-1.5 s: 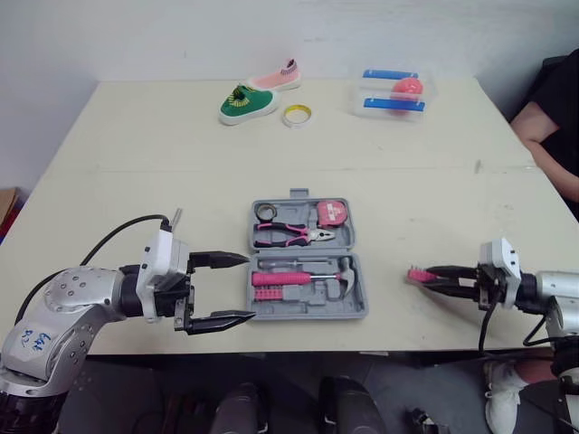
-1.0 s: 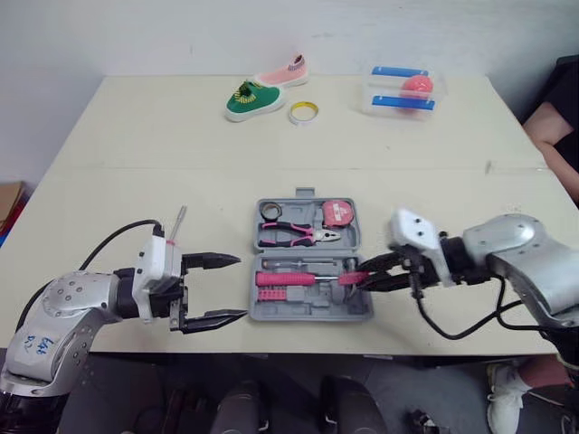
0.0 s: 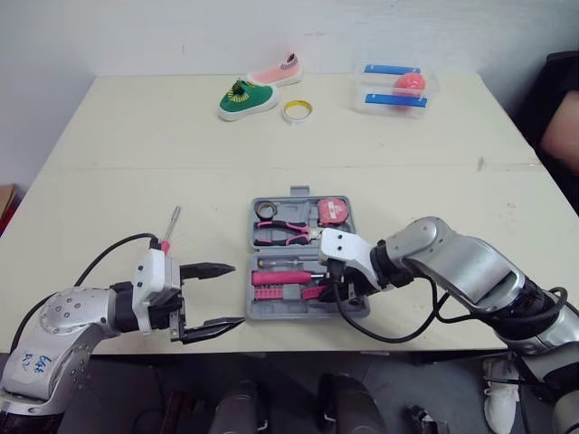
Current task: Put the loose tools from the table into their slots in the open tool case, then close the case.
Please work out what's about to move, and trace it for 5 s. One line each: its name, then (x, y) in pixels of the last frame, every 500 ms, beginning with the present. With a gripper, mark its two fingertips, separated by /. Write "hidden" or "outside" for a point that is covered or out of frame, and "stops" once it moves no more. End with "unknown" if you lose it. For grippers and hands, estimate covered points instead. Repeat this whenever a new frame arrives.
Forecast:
pink-handled screwdriver: (163, 249) (163, 249) (163, 249) (163, 249) (165, 249) (164, 249) (162, 250) (161, 251) (166, 250) (165, 249) (193, 233)
left gripper: (236, 269)/(246, 319) (234, 268)/(245, 318) (232, 267)/(243, 317) (232, 262)/(244, 313) (230, 264)/(243, 315) (194, 263)/(214, 306) (38, 268)/(85, 282) (21, 271)/(62, 279) (114, 242)/(153, 251) (152, 253)/(178, 254) (182, 237)/(196, 243)
right gripper: (321, 283)/(319, 298) (319, 271)/(320, 296) (318, 259)/(320, 294) (320, 280)/(320, 285) (314, 284)/(314, 289) (345, 275)/(341, 284) (503, 227)/(474, 258) (530, 226)/(499, 260) (446, 212)/(427, 253) (404, 221)/(394, 268) (404, 226)/(396, 275)

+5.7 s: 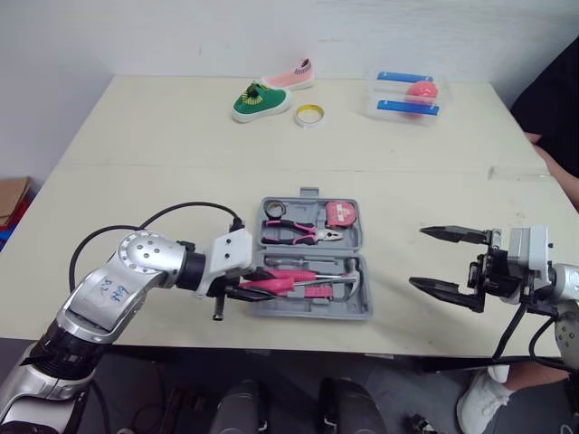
pink bit holder: (318, 292) (319, 292) (321, 292) (321, 292) (322, 292) (322, 293) (319, 294) (317, 289) (316, 284) (315, 278) (315, 278)
pink-handled screwdriver: (294, 283) (308, 301) (308, 305) (308, 305) (309, 305) (308, 306) (305, 307) (304, 302) (303, 297) (302, 292) (302, 291)
grey tool case: (311, 259) (312, 259) (314, 259) (314, 259) (315, 259) (314, 261) (310, 261) (308, 257) (307, 252) (306, 248) (306, 247)
left gripper: (276, 276)/(279, 296) (289, 292)/(293, 312) (294, 287)/(297, 318) (310, 266)/(308, 291) (315, 294)/(313, 303) (317, 301)/(315, 307) (276, 252)/(274, 257) (257, 238)/(257, 243) (246, 237)/(248, 241) (235, 235)/(240, 240) (245, 228)/(248, 233)
right gripper: (419, 230)/(408, 279) (423, 237)/(411, 288) (427, 244)/(414, 295) (431, 250)/(417, 298) (430, 250)/(415, 297) (425, 253)/(409, 297) (409, 243)/(396, 268) (392, 238)/(383, 255) (375, 237)/(369, 248) (358, 235)/(356, 241) (354, 228)/(352, 234)

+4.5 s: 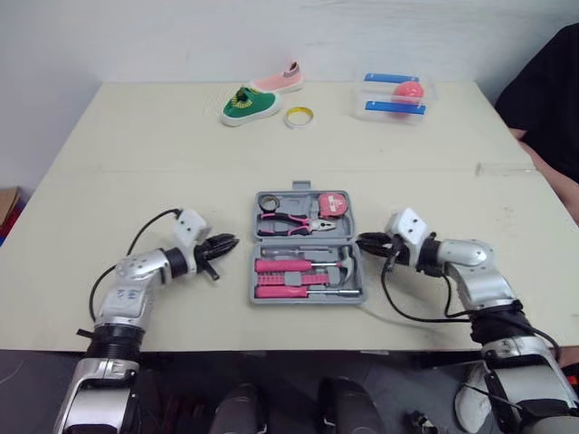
pink bit holder: (315, 278) (315, 278) (315, 277) (315, 277) (313, 273) (309, 269) (308, 266) hidden hidden hidden hidden
pink-handled screwdriver: (302, 292) (302, 291) (302, 291) (302, 290) (300, 287) (297, 282) (289, 281) (280, 284) hidden hidden hidden
grey tool case: (306, 248) (306, 247) (306, 246) (306, 245) (304, 243) (302, 240) (294, 247) (286, 261) (291, 263) (292, 263) (303, 263)
left gripper: (235, 235)/(240, 240) (245, 228)/(248, 233) (254, 221)/(257, 226) (264, 214)/(265, 219) (259, 212)/(261, 217) (251, 209)/(254, 215) (231, 211)/(240, 224) (185, 226)/(204, 247) (172, 231)/(188, 246) (226, 213)/(232, 220) (254, 228)/(256, 232)
right gripper: (358, 235)/(356, 241) (354, 228)/(352, 234) (349, 222)/(348, 228) (345, 215)/(345, 221) (348, 213)/(347, 218) (352, 210)/(349, 216) (362, 218)/(355, 234) (390, 234)/(375, 266) (395, 253)/(381, 280) (355, 295)/(350, 305) (337, 295)/(337, 300)

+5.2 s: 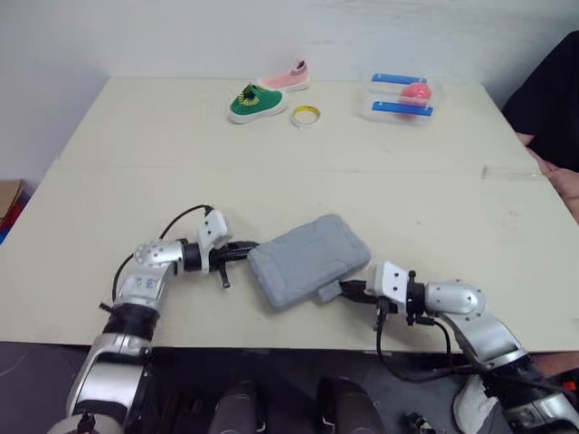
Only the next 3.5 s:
grey tool case: (309, 262) (308, 259) (304, 258) (303, 258) (302, 258) (299, 258) (295, 258) (291, 258)
left gripper: (259, 243)/(260, 248) (254, 256)/(256, 259) (326, 237)/(326, 241) (332, 247)/(332, 251) (330, 246)/(330, 250) (327, 245)/(327, 249) (271, 231)/(278, 242) (216, 216)/(229, 236)
right gripper: (337, 284)/(337, 289) (365, 256)/(365, 259) (368, 274)/(368, 278) (346, 277)/(346, 280) (338, 269)/(338, 272) (327, 272)/(327, 276) (371, 252)/(365, 266) (414, 233)/(403, 257)

